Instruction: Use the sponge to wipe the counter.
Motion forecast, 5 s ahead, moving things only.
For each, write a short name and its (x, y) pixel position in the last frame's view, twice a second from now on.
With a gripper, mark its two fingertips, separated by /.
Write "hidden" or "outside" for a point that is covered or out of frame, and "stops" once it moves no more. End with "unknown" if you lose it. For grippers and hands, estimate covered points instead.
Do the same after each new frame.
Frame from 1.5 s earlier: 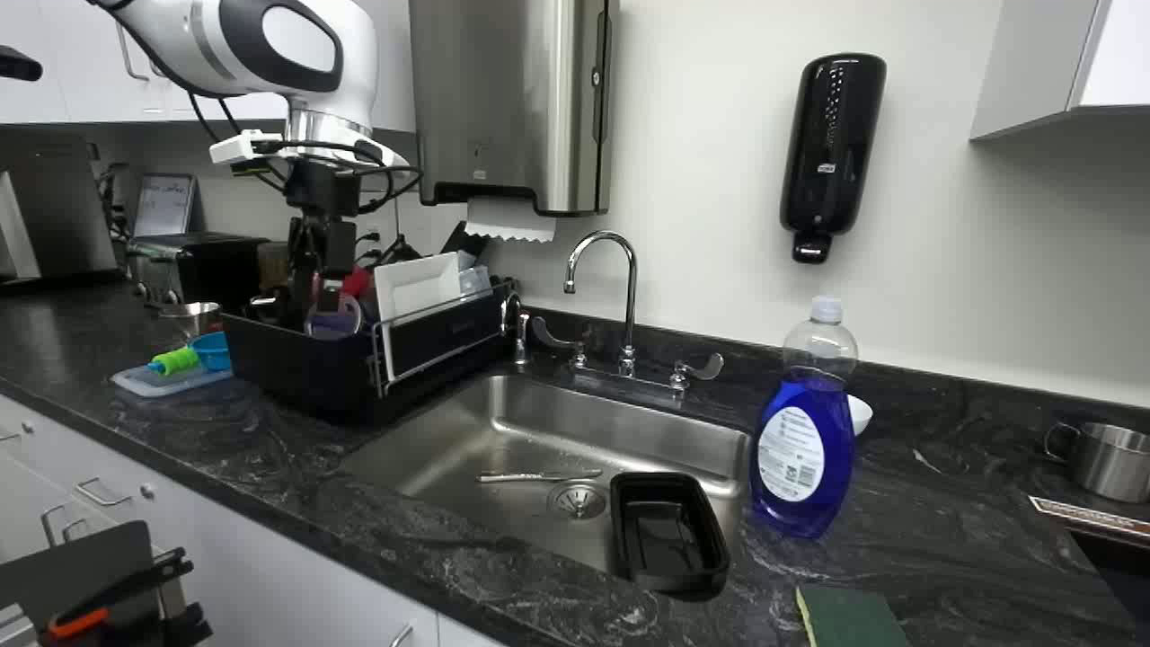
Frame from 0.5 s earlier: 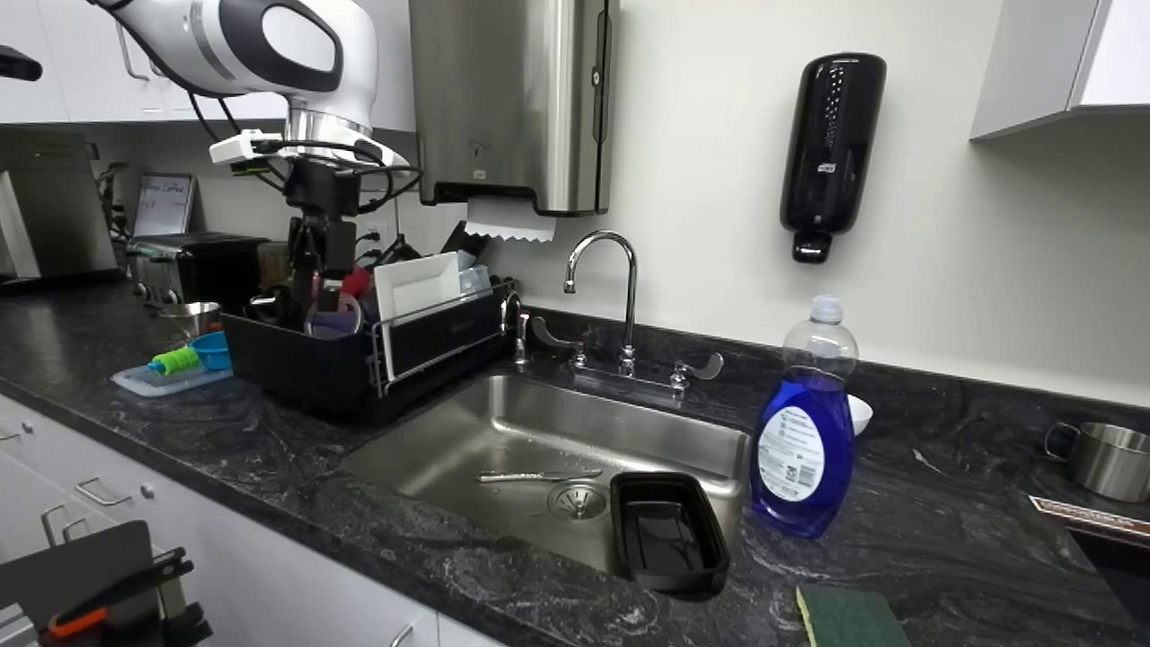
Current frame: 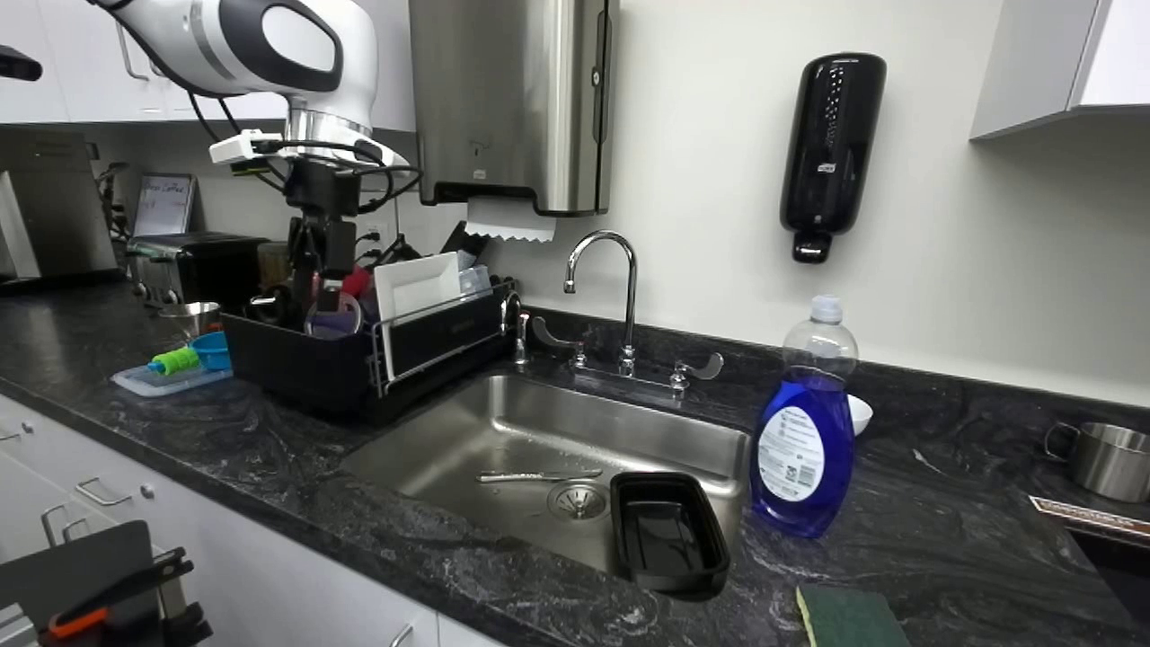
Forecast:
gripper: (326, 310)/(301, 300) (326, 310)/(301, 300) (326, 310)/(301, 300) (326, 310)/(301, 300) (354, 314)/(326, 301) (410, 322)/(377, 305) (458, 324)/(427, 303) (514, 338)/(478, 315) (591, 364)/(548, 340) (641, 372)/(594, 348) (697, 396)/(644, 367)

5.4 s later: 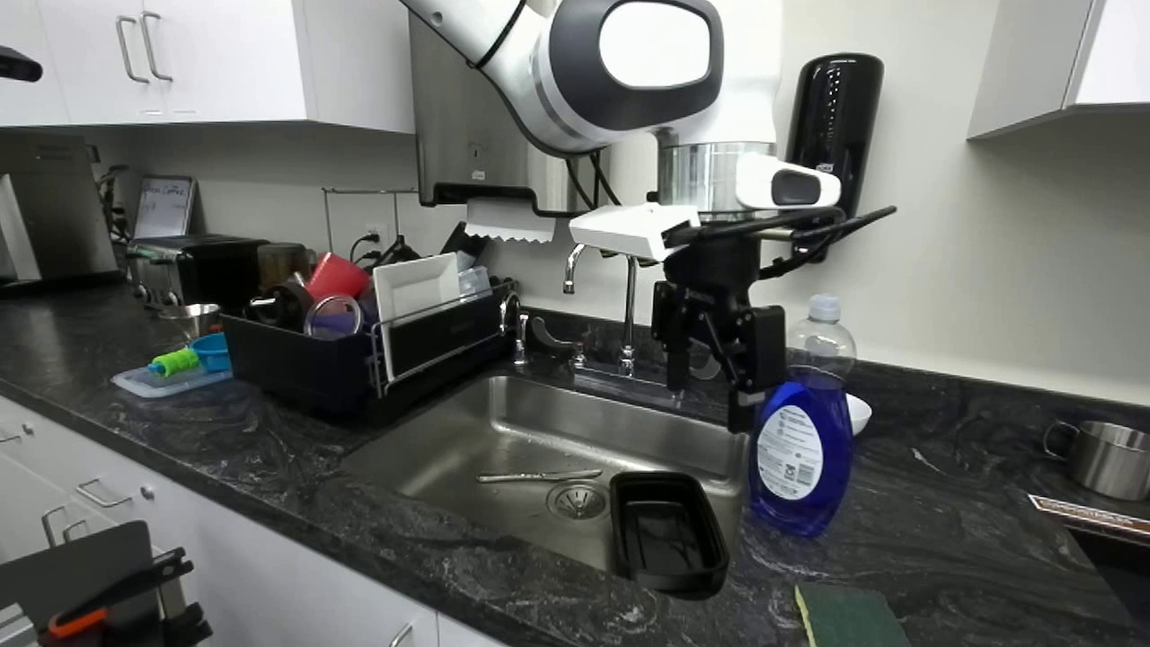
gripper: (736, 427)/(678, 390) (791, 498)/(727, 442) (800, 504)/(739, 447) (782, 504)/(726, 451) (832, 537)/(773, 480) (881, 608)/(819, 537) (891, 625)/(830, 550) (883, 643)/(828, 564) (878, 642)/(829, 562) outside/(829, 575) outside/(823, 590)

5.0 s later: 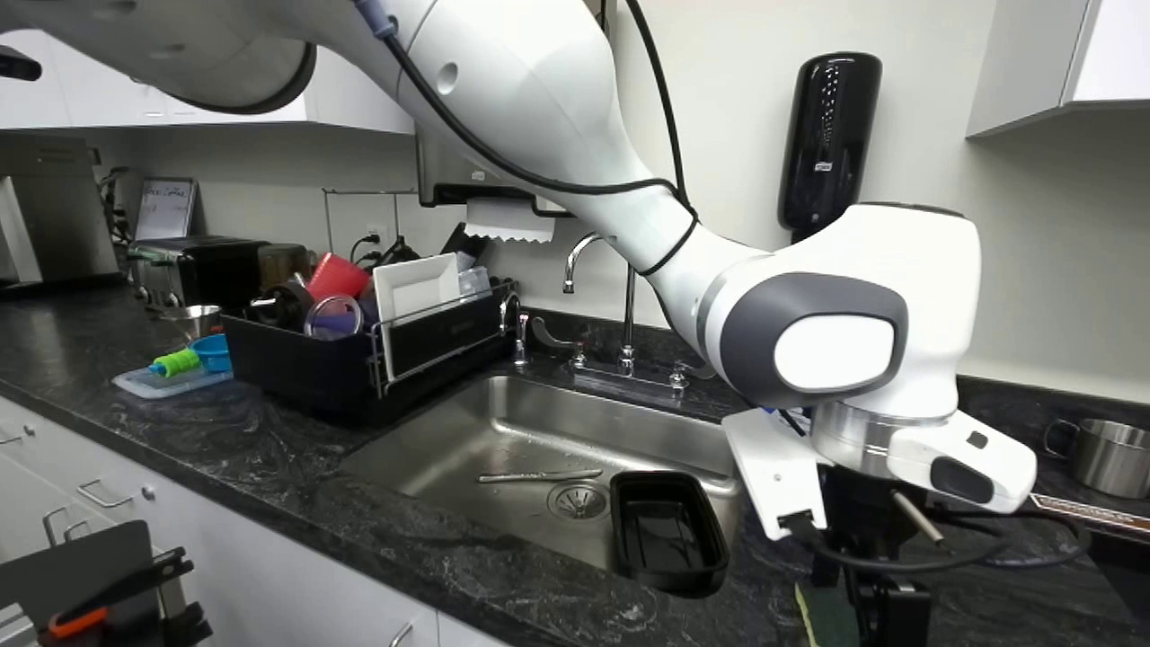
green and yellow sponge: (854, 627) (853, 627) (852, 625) (852, 625) (852, 625) (852, 625) (854, 628) (859, 591) (814, 545) (740, 537) (667, 568)
gripper: outside/(823, 590) outside/(812, 571) outside/(807, 571) (850, 645)/(808, 566) outside/(812, 571) outside/(815, 579) outside/(818, 596) (857, 635)/(824, 577) (822, 565)/(788, 515) (735, 560)/(705, 511) (660, 597)/(636, 543)

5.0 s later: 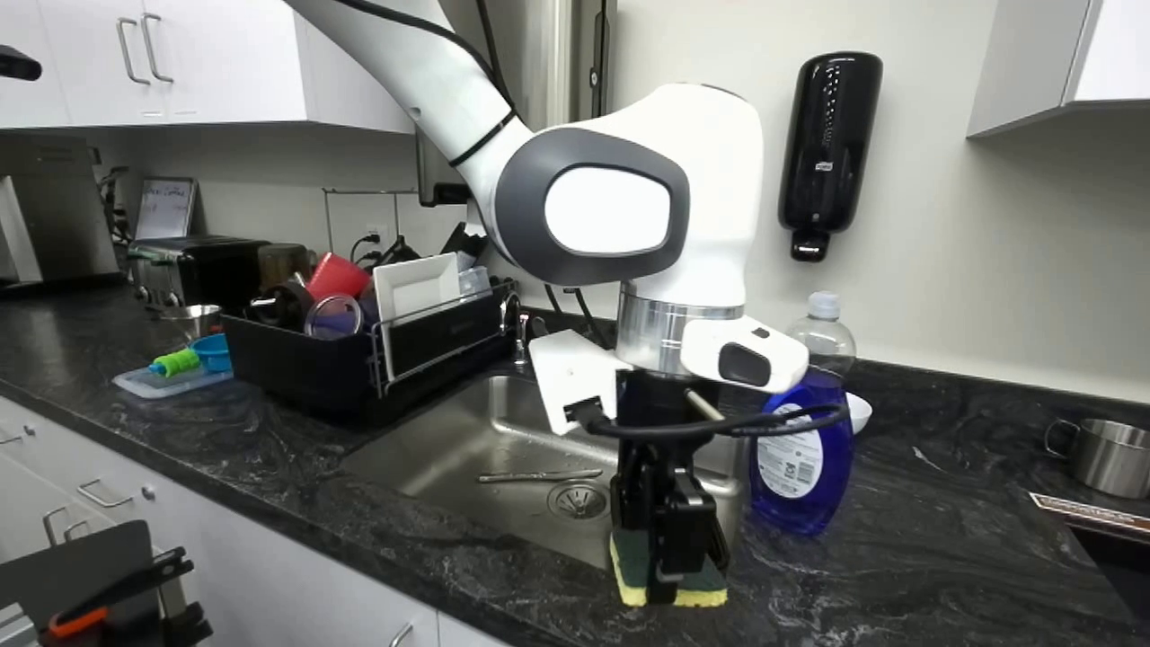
green and yellow sponge: (667, 568) (627, 606) (599, 634) (581, 611) (557, 573) (560, 573) (568, 579) (576, 586) (562, 579) (517, 574) (518, 593)
gripper: (660, 597)/(636, 543) (619, 636)/(599, 578) outside/(571, 603) (575, 644)/(554, 590) (552, 597)/(530, 552) (576, 622)/(553, 572) (586, 644)/(562, 590) (575, 616)/(551, 568) (560, 605)/(536, 560) (513, 600)/(495, 556) (491, 613)/(475, 566)

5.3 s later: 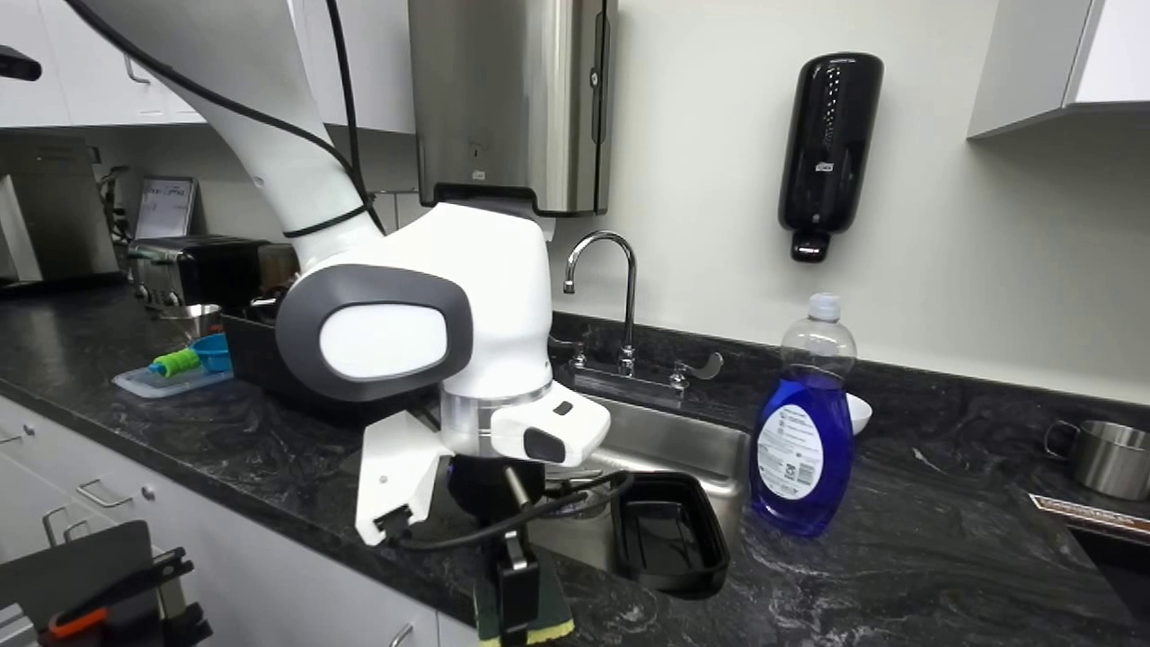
green and yellow sponge: (521, 607) (514, 588) (506, 569) (498, 558) (489, 554) (480, 549) (473, 545) (469, 544) stops
gripper: (512, 640)/(496, 588) (512, 622)/(495, 574) (501, 589)/(482, 549) (498, 585)/(479, 546) (481, 587)/(466, 549) (471, 575)/(461, 541) (459, 564)/(454, 533) stops

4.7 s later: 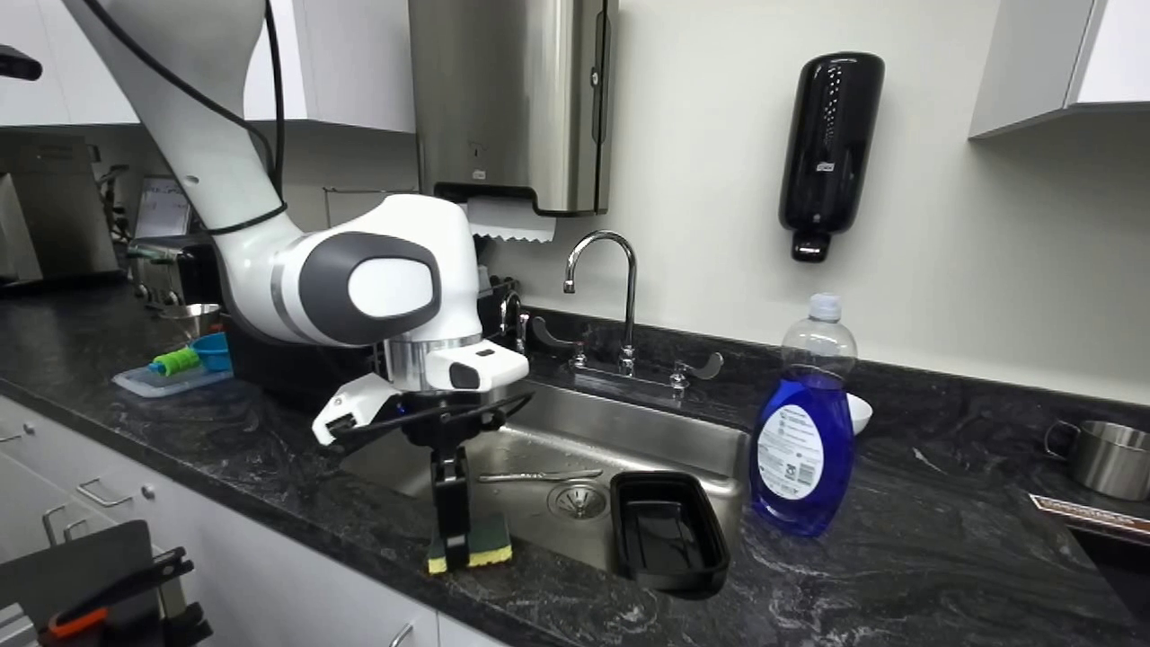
green and yellow sponge: (469, 541) (459, 541) (428, 542) (434, 538) (445, 528) (415, 520) (386, 515) (379, 512) (373, 510) (364, 503) (356, 496)
gripper: (458, 561)/(454, 530) (451, 562)/(449, 529) (413, 563)/(414, 529) (422, 560)/(423, 526) (441, 551)/(441, 519) (402, 530)/(398, 502) (375, 543)/(375, 512) (385, 555)/(385, 522) (369, 538)/(366, 509) (347, 510)/(337, 488) (352, 514)/(342, 491)

